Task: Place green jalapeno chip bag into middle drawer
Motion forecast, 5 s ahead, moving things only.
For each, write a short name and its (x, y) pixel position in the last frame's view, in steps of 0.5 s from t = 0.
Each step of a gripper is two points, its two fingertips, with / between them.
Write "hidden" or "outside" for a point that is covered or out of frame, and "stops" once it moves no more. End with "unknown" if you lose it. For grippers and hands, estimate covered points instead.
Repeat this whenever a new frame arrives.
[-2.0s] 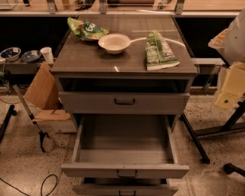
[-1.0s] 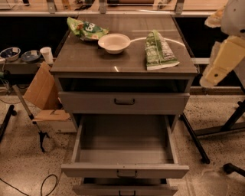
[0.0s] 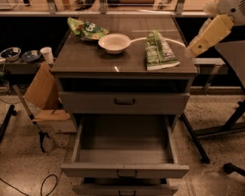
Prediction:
gripper with yellow fingers: (188, 56)/(190, 49) (164, 45)/(170, 42) (151, 37)/(161, 36) (144, 30)/(158, 31) (140, 30)/(158, 31) (137, 34)/(160, 34) (135, 37)/(162, 38) (132, 43)/(165, 42) (129, 49)/(168, 47) (132, 55)/(176, 53) (138, 56)/(181, 55)

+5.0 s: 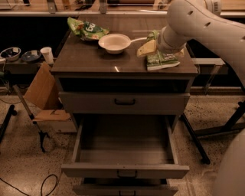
green jalapeno chip bag: (160, 52) (160, 52) (160, 52) (160, 52) (160, 49) (164, 44) (169, 37) (168, 32) (153, 39) (133, 54) (130, 66)
gripper with yellow fingers: (138, 56)/(181, 55) (141, 56)/(185, 55) (141, 57)/(185, 56) (145, 58)/(179, 56) (150, 57)/(173, 56) (157, 51)/(172, 51) (162, 46)/(173, 46) (161, 44)/(171, 44) (147, 50)/(157, 50) (130, 62)/(140, 62) (128, 73)/(137, 73)

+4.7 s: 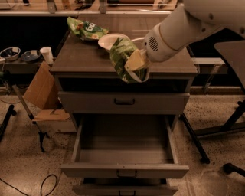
green jalapeno chip bag: (129, 60) (131, 69) (126, 80) (118, 92) (110, 105) (99, 126) (96, 140) (99, 146) (104, 144) (109, 141) (114, 138)
gripper with yellow fingers: (126, 68)/(136, 68) (129, 75)/(138, 75) (125, 85)/(134, 85) (117, 98)/(125, 98) (109, 110)/(117, 110) (98, 131)/(105, 132) (95, 143)/(102, 145) (96, 148)/(104, 150) (100, 145)/(108, 148) (105, 141)/(113, 146) (110, 137)/(117, 144)

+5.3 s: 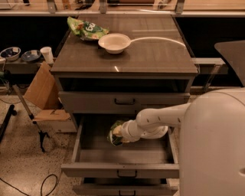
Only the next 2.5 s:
green jalapeno chip bag: (118, 133) (117, 129) (115, 128) (113, 131) (113, 141) (112, 148)
gripper with yellow fingers: (114, 132)/(121, 139) (113, 128)/(119, 135) (110, 127)/(117, 133) (107, 126)/(118, 135) (103, 125)/(125, 140) (100, 124)/(129, 144)

